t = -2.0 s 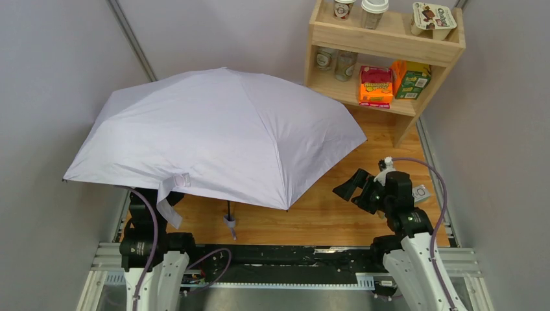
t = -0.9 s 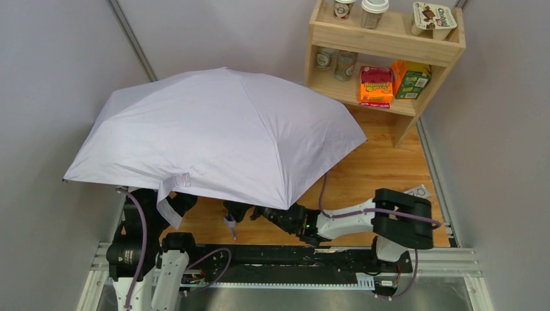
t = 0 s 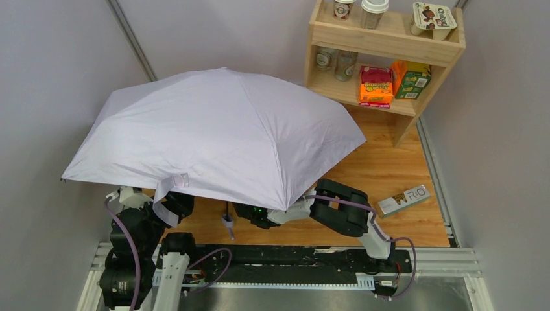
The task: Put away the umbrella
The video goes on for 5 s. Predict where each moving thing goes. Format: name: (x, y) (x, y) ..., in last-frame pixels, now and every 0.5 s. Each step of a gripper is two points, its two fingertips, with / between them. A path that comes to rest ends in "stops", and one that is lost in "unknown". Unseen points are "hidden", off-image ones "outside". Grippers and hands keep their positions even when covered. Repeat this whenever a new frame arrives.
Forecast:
lavender umbrella: (217, 142) (205, 122) (196, 90) (203, 96) (193, 98) (188, 101) (185, 102) (183, 104) (185, 113) (200, 118) (213, 132)
robot's left gripper: (177, 199)/(193, 189) (178, 186)/(196, 179) (201, 145)/(208, 141) (191, 117)/(195, 112) (195, 106)/(205, 97) (198, 94)/(206, 84) (203, 88)/(209, 80) (206, 84)/(209, 80) (206, 93)/(206, 93) (225, 116)/(226, 115) (245, 139)/(245, 138)
robot's right gripper: (217, 164)/(226, 163) (221, 162)/(222, 162) (232, 165)/(232, 165) (233, 171)/(234, 171) (225, 168)/(226, 168) (227, 171)/(228, 171) (227, 171)/(228, 171) (228, 171)/(229, 171) (232, 173)/(234, 172) (245, 168)/(246, 167) (248, 162)/(249, 161)

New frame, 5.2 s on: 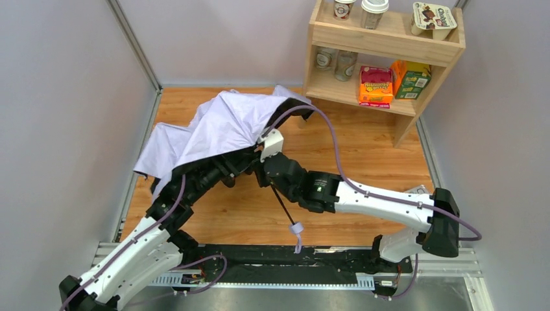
lavender umbrella: (220, 138) (274, 103) (274, 143) (275, 167) (276, 167) (277, 158) (270, 140) (257, 135) (259, 170) (252, 179) (248, 187)
robot's left gripper: (251, 160)/(257, 155) (251, 187)/(255, 191) (165, 146)/(173, 154) (229, 126)/(246, 127) (246, 122)/(259, 123) (265, 124)/(265, 124) (251, 115)/(251, 115) (255, 114)/(255, 114) (260, 153)/(260, 153) (258, 149)/(258, 149) (259, 172)/(259, 172)
robot's right gripper: (253, 163)/(255, 162) (281, 131)/(282, 131) (294, 165)/(294, 164) (288, 175)/(288, 174) (289, 177)/(289, 176) (288, 173)/(289, 172) (284, 174)/(300, 160) (328, 176)/(351, 172) (306, 189)/(322, 173) (274, 195)/(284, 179) (261, 190)/(274, 171)

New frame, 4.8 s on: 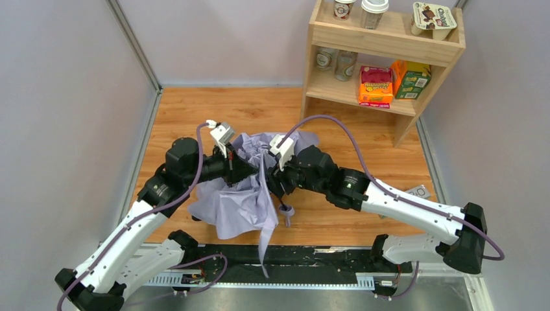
lavender umbrella: (248, 186) (249, 187) (251, 185) (238, 187) (232, 187) (229, 184) (231, 185) (239, 190) (242, 194) (254, 187) (273, 176)
robot's left gripper: (259, 169)/(259, 169) (259, 172)/(259, 172) (257, 165)/(257, 165) (241, 156)/(241, 156) (238, 157)/(238, 157) (232, 158)/(232, 158) (237, 160)/(237, 160) (252, 165)/(252, 165) (261, 167)/(261, 167) (245, 153)/(255, 158) (209, 172)/(226, 174)
robot's right gripper: (263, 183)/(272, 171) (280, 200)/(294, 175) (292, 203)/(309, 184) (263, 179)/(285, 162) (241, 173)/(261, 154) (238, 209)/(253, 183) (242, 186)/(257, 167) (246, 183)/(258, 160) (247, 187)/(251, 170) (259, 180)/(259, 180) (279, 172)/(279, 171)

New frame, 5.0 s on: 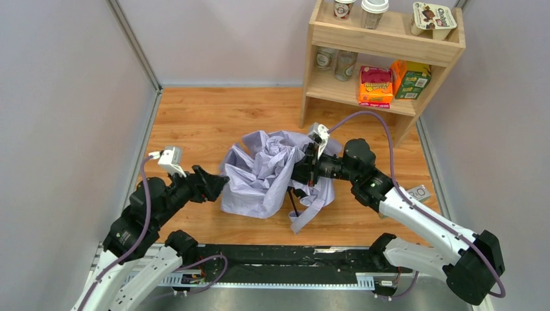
lavender umbrella: (275, 175) (278, 175) (278, 180) (277, 183) (277, 181) (280, 178) (276, 179) (271, 179) (269, 179) (276, 177) (292, 168)
robot's left gripper: (211, 175)/(228, 175) (270, 155)/(273, 157) (253, 162)/(262, 171) (226, 172)/(239, 179) (258, 161)/(267, 170) (269, 152)/(277, 162) (274, 157)/(274, 157) (278, 163)/(278, 163) (277, 160)/(277, 160) (236, 144)/(247, 151) (251, 178)/(262, 181)
robot's right gripper: (280, 172)/(280, 171) (277, 175)/(278, 175) (277, 175)/(277, 175) (278, 177)/(278, 177) (277, 178)/(277, 178) (271, 179)/(271, 179) (272, 183)/(272, 182) (268, 191)/(268, 185) (262, 188)/(261, 186) (278, 179)/(280, 177) (287, 166)/(289, 164)

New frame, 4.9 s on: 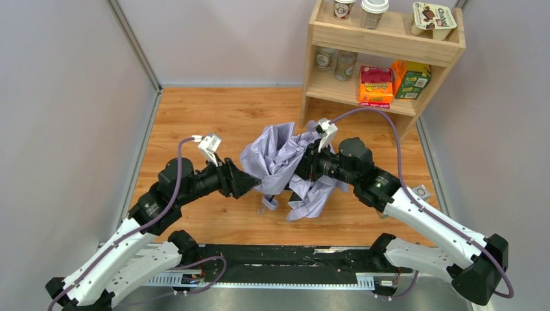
lavender umbrella: (292, 168) (294, 168) (293, 165) (289, 180) (288, 192) (302, 166) (330, 114) (300, 160) (301, 189) (298, 199) (297, 200)
robot's left gripper: (250, 175)/(261, 179) (262, 176)/(265, 172) (247, 166)/(247, 166) (240, 164)/(240, 164) (237, 169)/(237, 169) (202, 164)/(218, 162) (195, 171)/(211, 170) (185, 180)/(198, 180) (201, 188)/(212, 187) (233, 199)/(242, 195) (251, 207)/(259, 197)
robot's right gripper: (287, 166)/(289, 164) (288, 165)/(291, 163) (297, 162)/(299, 161) (288, 190)/(288, 188) (292, 209)/(291, 206) (303, 169)/(306, 167) (312, 132)/(314, 129) (295, 174)/(295, 171) (293, 209)/(293, 206) (288, 215)/(289, 213) (284, 216)/(285, 214)

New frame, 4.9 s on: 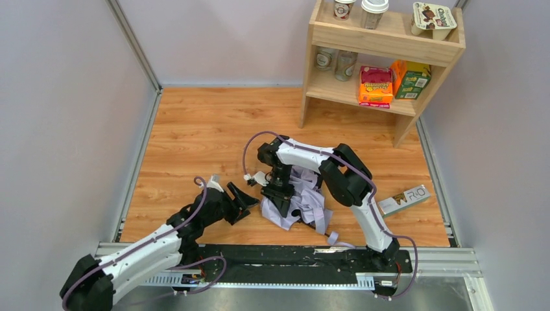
robot's left gripper: (250, 210)/(258, 200) (256, 201)/(263, 191) (265, 200)/(270, 194) (260, 203)/(265, 197) (263, 202)/(272, 195) (267, 193)/(268, 192) stops
robot's right gripper: (284, 216)/(286, 214) (285, 214)/(286, 213) (284, 214)/(285, 212) (283, 213)/(284, 212) (282, 213)/(283, 211) (283, 211)/(284, 209) (273, 202)/(283, 188) (295, 200)/(317, 184) (297, 226)/(309, 222) (293, 186)/(309, 185) (301, 223)/(316, 220)

